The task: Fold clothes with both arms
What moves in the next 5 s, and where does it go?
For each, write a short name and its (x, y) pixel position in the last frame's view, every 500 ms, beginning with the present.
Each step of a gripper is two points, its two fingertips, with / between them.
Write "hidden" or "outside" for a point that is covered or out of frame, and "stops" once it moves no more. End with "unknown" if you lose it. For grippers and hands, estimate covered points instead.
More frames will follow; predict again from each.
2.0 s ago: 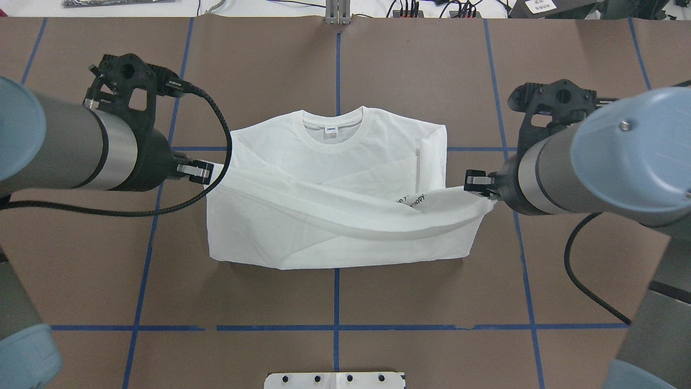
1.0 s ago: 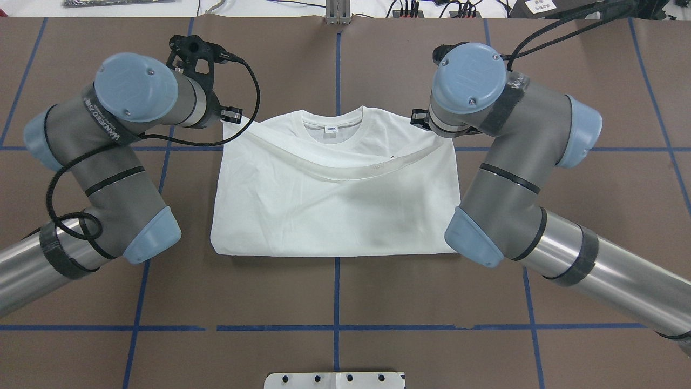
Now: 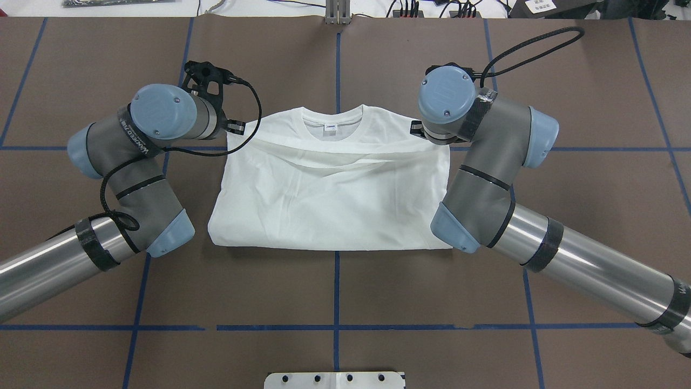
white T-shirt: (333, 183) (333, 183) (333, 183) (333, 183) (334, 183) (335, 183) (307, 171) (289, 152) (278, 136) stops
robot's left gripper: (227, 125)/(227, 125) (227, 125)/(228, 125) (211, 143)/(238, 152) (207, 204)/(241, 214) (229, 231)/(244, 235) (235, 232)/(237, 232) (193, 169)/(195, 170) (183, 97)/(185, 98) (197, 60)/(199, 61) (177, 45)/(206, 58) (162, 49)/(197, 65)
robot's right gripper: (440, 140)/(442, 141) (441, 135)/(445, 136) (431, 127)/(458, 129) (428, 127)/(469, 130) (429, 128)/(470, 131) (426, 128)/(467, 131) (423, 131)/(464, 134) (419, 134)/(460, 136) (415, 136)/(455, 139) (388, 146)/(427, 155) (355, 170)/(385, 189)

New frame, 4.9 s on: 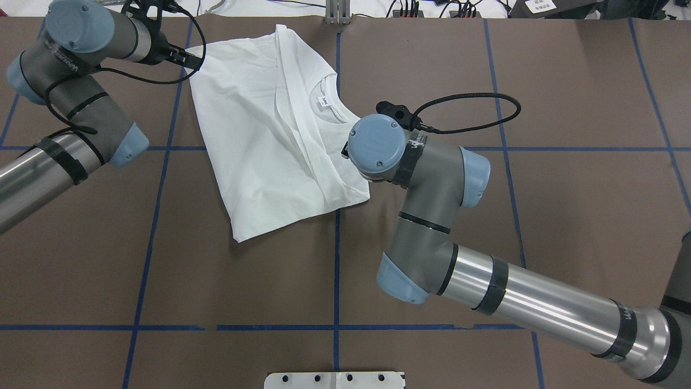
white T-shirt: (274, 133) (274, 133) (274, 133) (277, 135) (295, 152) (314, 172) stops
robot's left gripper: (164, 48)/(198, 63) (164, 52)/(198, 67) (164, 53)/(198, 68) (160, 58)/(194, 73) (162, 60)/(196, 75) (163, 61)/(197, 76) stops
robot's right gripper: (360, 163)/(393, 180) (351, 184)/(377, 203) (352, 191)/(372, 206) (362, 194)/(362, 195) (382, 207)/(383, 207) (383, 253)/(383, 254) (374, 240)/(394, 249) (368, 191)/(412, 204) (331, 156)/(371, 166) (309, 146)/(343, 156) (315, 156)/(337, 157)

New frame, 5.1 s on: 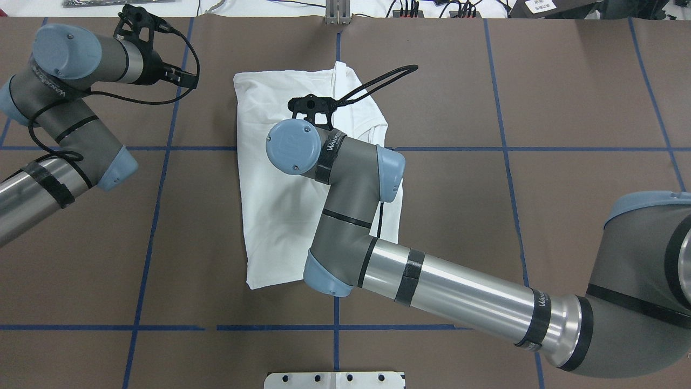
robot's left gripper: (163, 66)/(196, 81) (160, 68)/(194, 83) (159, 69)/(193, 83) (159, 70)/(192, 84) (157, 72)/(190, 86) (157, 73)/(190, 87) (158, 73)/(191, 87) (179, 101)/(212, 114) (229, 175)/(262, 184) (236, 224)/(273, 230) (242, 255)/(280, 259)
robot's right gripper: (315, 158)/(336, 158) (317, 165)/(334, 164) (327, 165)/(327, 165) (362, 174)/(362, 174) (384, 169)/(385, 169) (356, 161)/(387, 164) (354, 189)/(394, 195) (375, 208)/(417, 215) (384, 211)/(426, 218) stops

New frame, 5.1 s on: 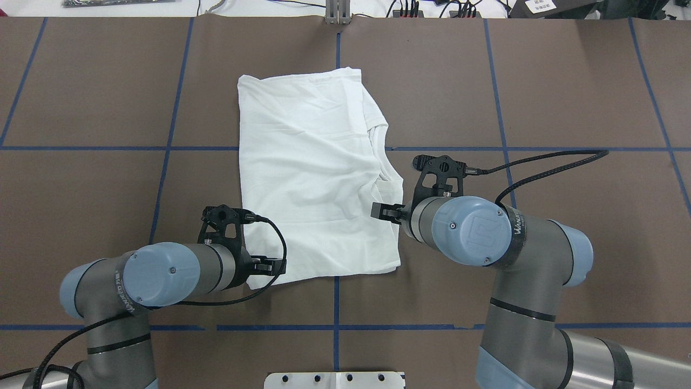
robot's left gripper: (244, 259)/(281, 263) (247, 264)/(279, 268) (264, 266)/(267, 266) stops
robot's right gripper: (384, 211)/(426, 219) (384, 212)/(425, 219) (384, 211)/(426, 218) (385, 209)/(422, 227) (388, 231)/(409, 249) (385, 240)/(408, 260) (379, 243)/(401, 263) (366, 250)/(388, 271) (363, 250)/(385, 272) (364, 251)/(385, 272) (366, 252)/(374, 260)

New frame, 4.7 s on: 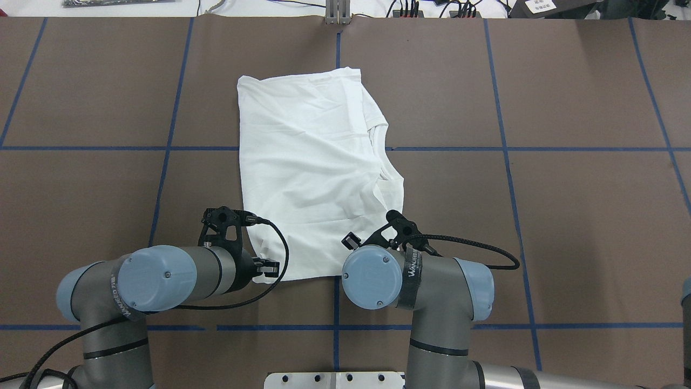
white T-shirt: (316, 177) (316, 177) (318, 193) (321, 211) (320, 225) (317, 225) (315, 210) (313, 196) stops
robot's left gripper: (268, 263)/(269, 264) (268, 263)/(269, 263) (270, 263)/(270, 263) (267, 272)/(268, 272) (249, 289)/(250, 289) (254, 240)/(255, 240) (250, 168)/(251, 168) (256, 146)/(256, 146) (253, 136)/(261, 138) (225, 139)/(260, 150) (244, 178)/(281, 189)
robot's right gripper: (362, 250)/(383, 270) (367, 254)/(370, 257) (366, 250)/(369, 253) (376, 253)/(379, 256) (384, 270)/(388, 274) (370, 234)/(374, 237) (356, 193)/(359, 196) (347, 170)/(350, 172) (340, 155)/(352, 162) (329, 145)/(367, 165) (348, 153)/(388, 170)

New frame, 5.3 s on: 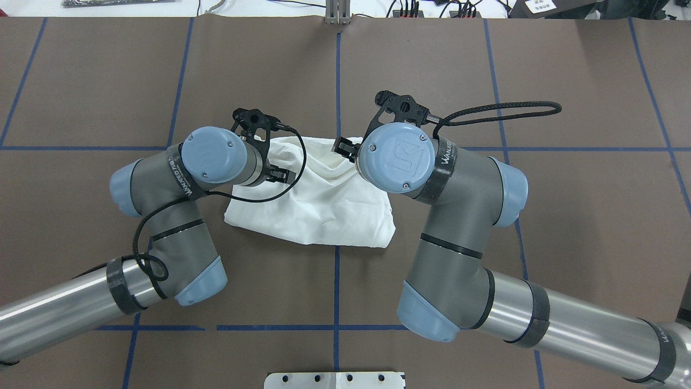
robot's left gripper: (247, 167)/(284, 176) (236, 114)/(272, 120) (208, 74)/(244, 86) (184, 71)/(220, 87) (179, 74)/(215, 89) (177, 75)/(213, 91) (177, 75)/(213, 91) (177, 75)/(214, 90) (193, 91)/(230, 103) (231, 121)/(267, 126) (252, 117)/(282, 119)
robot's right gripper: (350, 154)/(390, 171) (351, 155)/(392, 172) (346, 156)/(383, 175) (331, 147)/(359, 168) (337, 145)/(357, 160) (349, 147)/(354, 151) (363, 143)/(363, 144) (375, 143)/(376, 143) (359, 123)/(377, 135) (364, 100)/(400, 118) (382, 100)/(419, 117)

